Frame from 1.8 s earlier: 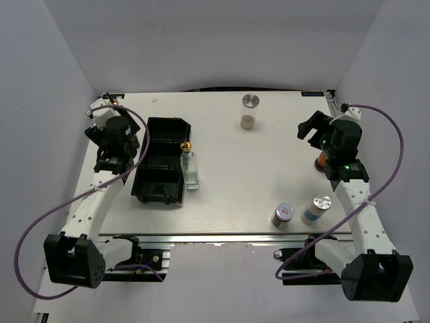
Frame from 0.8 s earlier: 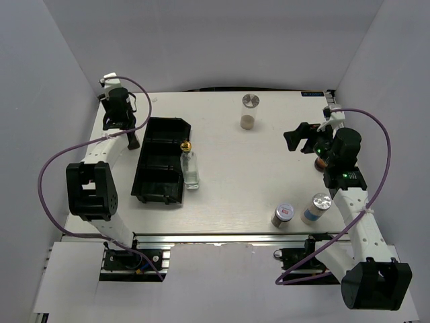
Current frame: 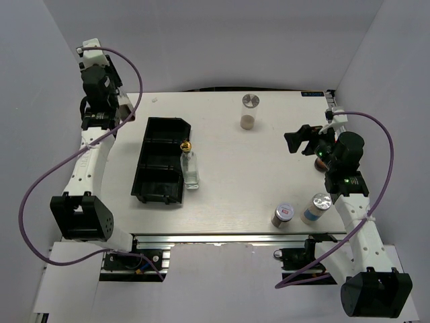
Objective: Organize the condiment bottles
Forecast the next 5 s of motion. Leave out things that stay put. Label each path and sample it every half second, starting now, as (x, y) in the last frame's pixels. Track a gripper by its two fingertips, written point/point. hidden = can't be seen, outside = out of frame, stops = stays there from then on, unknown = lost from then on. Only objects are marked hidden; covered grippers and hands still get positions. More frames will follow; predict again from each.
gold-spout glass bottle with dark sauce: (121, 100) (138, 104) (143, 107) (148, 111) (150, 113) stops
gold-spout clear glass bottle: (189, 167) (189, 167) (189, 167) (189, 167) (189, 167) (189, 167) (189, 167) (189, 167) (189, 167) (189, 167) (192, 154)
robot's left gripper: (100, 70)/(111, 67) (125, 67)/(135, 66) (139, 79)/(149, 78) (139, 89)/(149, 88) (141, 96)/(156, 96) (133, 94)/(155, 92) (135, 130)/(156, 124) (160, 160)/(177, 159) (180, 158)/(199, 163) (179, 141)/(199, 145) (188, 135)/(198, 137)
robot's right gripper: (286, 133)/(306, 131) (286, 133)/(306, 130) (286, 133)/(306, 130) (286, 133)/(306, 131) (285, 134)/(305, 131) (285, 135)/(305, 132) (278, 138)/(295, 136) (271, 140)/(286, 137) (270, 141)/(284, 138) stops

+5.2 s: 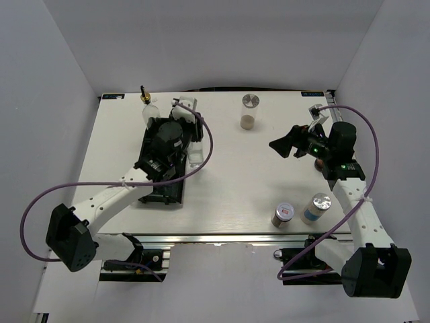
gold-spout clear glass bottle: (194, 143) (181, 123) (171, 117) (170, 114) stops
robot's left gripper: (191, 115)/(202, 117) (179, 90)/(190, 90) (163, 81)/(174, 81) (162, 73)/(172, 73) (169, 82)/(179, 82) (165, 89)/(179, 89) (159, 83)/(181, 82) (157, 74)/(180, 73) (193, 96)/(214, 99) (219, 108)/(236, 114) (239, 117)/(256, 126)
robot's right gripper: (270, 142)/(284, 139) (273, 141)/(288, 138) (272, 141)/(287, 140) (272, 141)/(288, 140) (273, 140)/(289, 140) (272, 139)/(288, 138) (269, 143)/(287, 140) (261, 144)/(279, 139) (268, 146)/(288, 145) (271, 153)/(291, 153) (279, 162)/(299, 163)

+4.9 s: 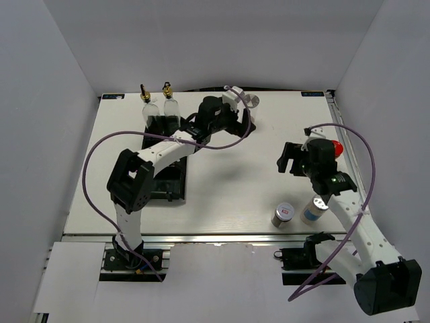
clear shaker with silver lid: (249, 112) (249, 112) (249, 112) (249, 112) (247, 114) (224, 128) (177, 137) hidden hidden hidden (150, 147)
robot's left gripper: (238, 117)/(255, 126) (245, 112)/(262, 120) (242, 103)/(261, 110) (242, 96)/(261, 100) (245, 98)/(261, 102) (217, 110)/(235, 115) (152, 129)/(172, 124) (135, 135)/(153, 128) (137, 136)/(154, 129) (135, 140)/(155, 130) (128, 135)/(150, 124)
robot's right gripper: (278, 161)/(299, 163) (286, 163)/(307, 166) (288, 163)/(309, 167) (286, 163)/(308, 166) (286, 162)/(307, 166) (283, 167)/(304, 170) (286, 166)/(307, 170) (287, 166)/(308, 171) (289, 166)/(310, 171) (296, 159)/(318, 166) (318, 144)/(339, 155)

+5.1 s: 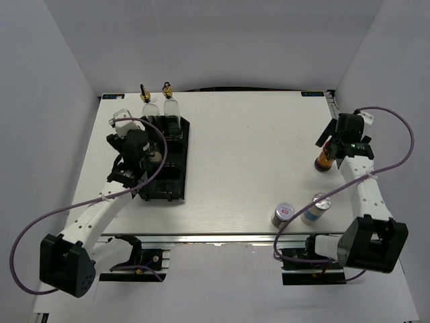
red-lid sauce jar: (328, 156) (327, 156) (298, 150) (242, 148) (170, 166) (153, 171) (150, 172) (149, 172) hidden (148, 172) (148, 172)
robot's left gripper: (126, 138)/(148, 126) (115, 145)/(137, 131) (113, 146)/(134, 132) (115, 148)/(136, 134) (102, 162)/(120, 144) (90, 168)/(105, 147) (92, 167)/(108, 147) (97, 163)/(113, 144) (148, 140)/(170, 134) (243, 176)/(258, 194) (270, 206)/(275, 229)
robot's right gripper: (324, 143)/(345, 154) (324, 145)/(342, 153) (308, 140)/(324, 145) (232, 143)/(246, 135) (160, 164)/(172, 150) (146, 169)/(157, 156) (138, 172)/(152, 157) (144, 158)/(159, 142) (243, 137)/(264, 134) (302, 139)/(322, 149) (303, 147)/(323, 156)

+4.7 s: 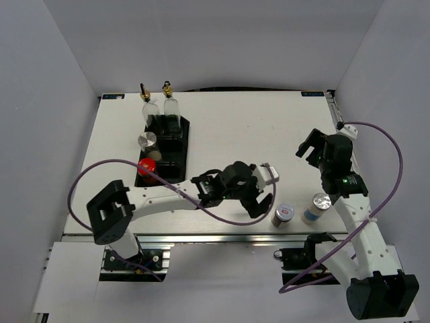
robot's left gripper: (259, 189)/(269, 210) (277, 205)/(282, 228) (282, 204)/(287, 221) (207, 158)/(224, 164) (163, 165)/(181, 161) (156, 171)/(172, 166) (159, 173)/(175, 168) (159, 167)/(180, 159) (167, 140)/(190, 134) (169, 137)/(192, 133) (165, 138)/(189, 133)
robot's right gripper: (302, 145)/(322, 155) (303, 146)/(323, 155) (301, 147)/(321, 156) (298, 148)/(318, 156) (297, 148)/(318, 156) (298, 147)/(318, 155) (298, 147)/(318, 155) (299, 155)/(319, 163) (308, 173)/(330, 184) (310, 195)/(332, 207) (310, 201)/(327, 209)

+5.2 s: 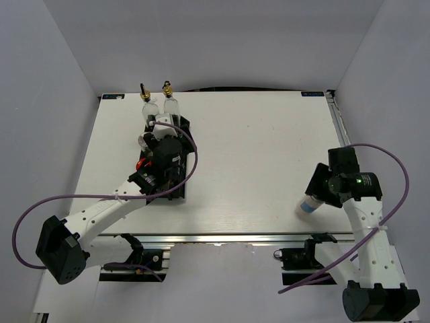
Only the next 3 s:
blue-label shaker with silver lid: (313, 201) (282, 173) (229, 149) (184, 138) (174, 142) (170, 144) (170, 144)
robot's left gripper: (165, 138)/(188, 133) (169, 141)/(192, 135) (156, 156)/(178, 149) (150, 166)/(173, 159) (148, 168)/(171, 160) (146, 167)/(169, 159) (146, 166)/(168, 157)
robot's right gripper: (309, 194)/(325, 201) (284, 171)/(300, 174) (229, 149)/(244, 144) (183, 138)/(195, 130) (172, 142)/(183, 134) (166, 144)/(182, 132) (198, 129)/(216, 120)

